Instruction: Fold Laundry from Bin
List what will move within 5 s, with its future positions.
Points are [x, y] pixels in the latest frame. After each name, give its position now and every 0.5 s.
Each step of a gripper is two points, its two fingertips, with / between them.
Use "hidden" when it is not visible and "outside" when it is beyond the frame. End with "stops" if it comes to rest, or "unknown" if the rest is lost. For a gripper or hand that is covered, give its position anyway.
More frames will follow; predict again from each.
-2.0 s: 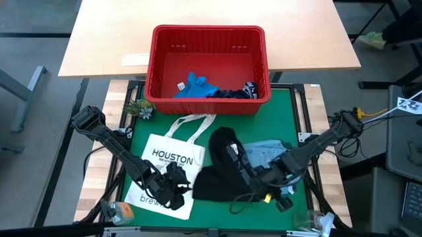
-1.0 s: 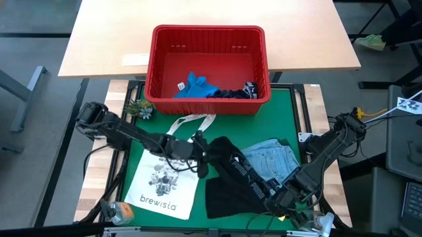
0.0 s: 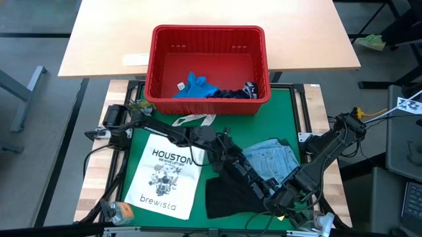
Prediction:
black boxer briefs: [237, 183] [237, 183] [234, 179] [232, 176] [226, 164] [217, 155] [202, 174] [187, 178] [176, 164] [174, 156] [164, 153]
robot's left gripper: [243, 152]/[241, 160] [233, 155]/[231, 162] [230, 158]/[228, 163] [226, 143]/[226, 143] [201, 124]/[201, 124] [183, 135]/[183, 135] [167, 164]/[167, 164] [147, 148]/[147, 148] [139, 122]/[139, 122] [147, 118]/[147, 118] [135, 101]/[135, 101]
robot's right gripper: [278, 212]/[278, 212] [278, 212]/[278, 212] [277, 211]/[277, 211] [267, 196]/[266, 196] [255, 169]/[254, 169] [257, 160]/[257, 160] [245, 182]/[245, 182] [227, 193]/[226, 193] [199, 178]/[199, 178] [211, 175]/[211, 175] [192, 196]/[192, 196]

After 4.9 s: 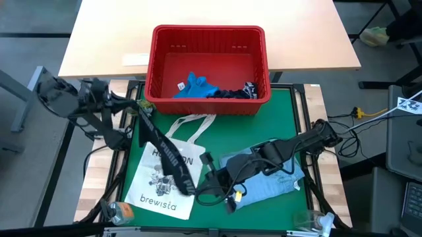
black boxer briefs: [166, 151] [157, 155] [154, 152] [155, 154] [171, 156] [184, 158] [190, 156] stops
robot's left gripper: [137, 103]/[137, 103] [135, 101]/[135, 101] [134, 102]/[134, 102] [142, 112]/[142, 112] [158, 118]/[158, 118] [191, 115]/[191, 115] [202, 109]/[202, 109] [208, 106]/[209, 109] [203, 129]/[204, 133] [191, 180]/[191, 185] [184, 195]/[185, 199]
robot's right gripper: [196, 196]/[195, 196] [174, 188]/[174, 188] [165, 193]/[164, 193] [170, 191]/[170, 191] [200, 178]/[200, 178] [226, 170]/[226, 169] [238, 167]/[238, 166] stops

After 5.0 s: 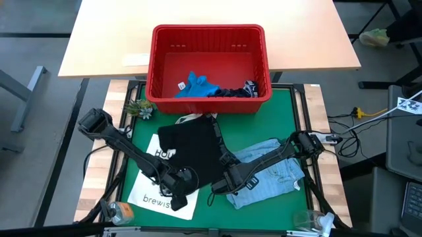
black boxer briefs: [193, 155] [193, 155] [193, 155] [193, 157] [194, 161] [195, 169] [195, 169] [193, 158] [193, 149] [193, 147] [193, 146]
robot's left gripper: [184, 195]/[185, 199] [181, 194]/[183, 202] [179, 194]/[181, 198] [179, 200]/[179, 200] [177, 212]/[177, 212] [173, 219]/[173, 219] [170, 222]/[170, 222] [162, 187]/[162, 187] [167, 154]/[167, 154] [161, 143]/[161, 143] [162, 139]/[162, 139]
robot's right gripper: [239, 166]/[239, 166] [239, 166]/[239, 166] [239, 167]/[239, 166] [240, 166]/[240, 166] [239, 170]/[239, 169] [241, 175]/[241, 175] [246, 180]/[246, 180] [237, 160]/[237, 160] [227, 132]/[227, 132] [222, 125]/[222, 125] [219, 122]/[219, 121]

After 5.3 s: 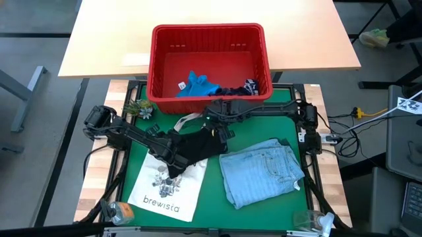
robot's left gripper: [163, 135]/[164, 137] [162, 136]/[164, 139] [171, 150]/[172, 153] [174, 150]/[176, 153] [168, 143]/[170, 146] [156, 136]/[158, 139] [153, 129]/[155, 132] [175, 157]/[177, 160] [174, 163]/[176, 166] [159, 162]/[161, 165] [157, 161]/[159, 164]
robot's right gripper: [218, 120]/[218, 119] [220, 122]/[219, 116] [231, 144]/[226, 139] [219, 151]/[215, 146] [227, 150]/[223, 146] stops

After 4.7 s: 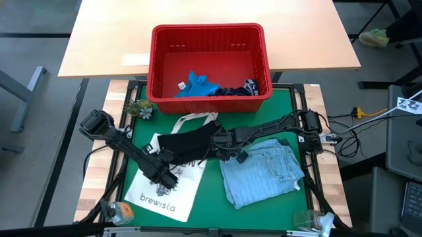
robot's left gripper: [155, 159]/[157, 162] [159, 162]/[161, 165] [159, 162]/[163, 167] [176, 168]/[179, 175] [183, 160]/[187, 166] [183, 160]/[188, 168] stops

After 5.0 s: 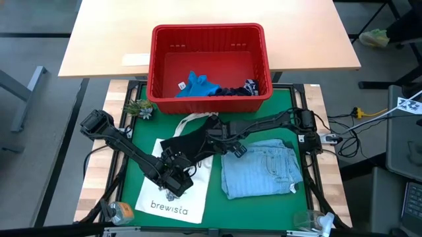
black boxer briefs: [195, 142] [195, 142] [195, 142] [195, 142] [195, 142] [195, 142] [196, 143] [201, 145] [218, 145] [237, 142] [256, 139]
robot's left gripper: [185, 161]/[189, 169] [185, 161]/[189, 169] [189, 163]/[194, 171] [186, 161]/[191, 168] [184, 160]/[188, 167] [184, 159]/[186, 162] [183, 162]/[183, 162] [184, 156]/[184, 156] [198, 151]/[198, 151] [222, 136]/[222, 136] [238, 133]/[238, 133]
robot's right gripper: [230, 145]/[225, 139] [229, 138]/[225, 132] [229, 142]/[224, 136] [230, 143]/[225, 137] [228, 142]/[225, 138] [228, 139]/[227, 139] [229, 137]/[229, 137] [236, 134]/[235, 134] [246, 130]/[246, 129] [272, 123]/[271, 123] [292, 127]/[291, 126]

